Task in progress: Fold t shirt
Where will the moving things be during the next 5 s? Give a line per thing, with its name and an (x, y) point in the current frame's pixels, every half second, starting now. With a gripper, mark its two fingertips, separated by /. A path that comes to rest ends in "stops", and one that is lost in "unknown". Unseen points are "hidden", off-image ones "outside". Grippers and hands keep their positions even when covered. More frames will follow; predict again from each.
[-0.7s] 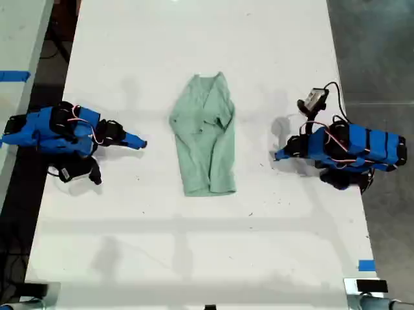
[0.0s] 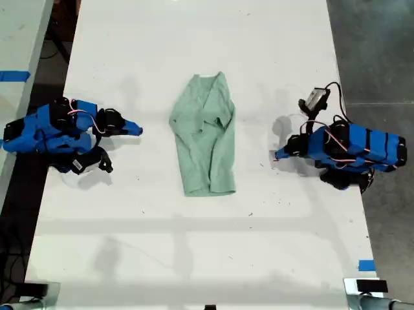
green t-shirt: (204, 135) (204, 135) (204, 135) (204, 136) (203, 137) (202, 140) (201, 136) (201, 121) (200, 117) stops
robot's left gripper: (142, 133)/(142, 133) (153, 139)/(153, 139) (179, 180)/(186, 182) (183, 189)/(189, 191) (186, 190)/(187, 190) (181, 196)/(181, 197) (182, 165)/(182, 165) (180, 106)/(180, 106) (183, 104)/(184, 104) (178, 89)/(188, 88) (152, 77)/(152, 77)
robot's right gripper: (278, 157)/(277, 157) (281, 151)/(280, 150) (251, 168)/(240, 169) (237, 177)/(226, 179) (232, 182)/(226, 183) (233, 190)/(232, 190) (227, 164)/(226, 164) (230, 107)/(229, 107) (233, 108)/(233, 108) (242, 100)/(226, 98) (277, 86)/(270, 84)

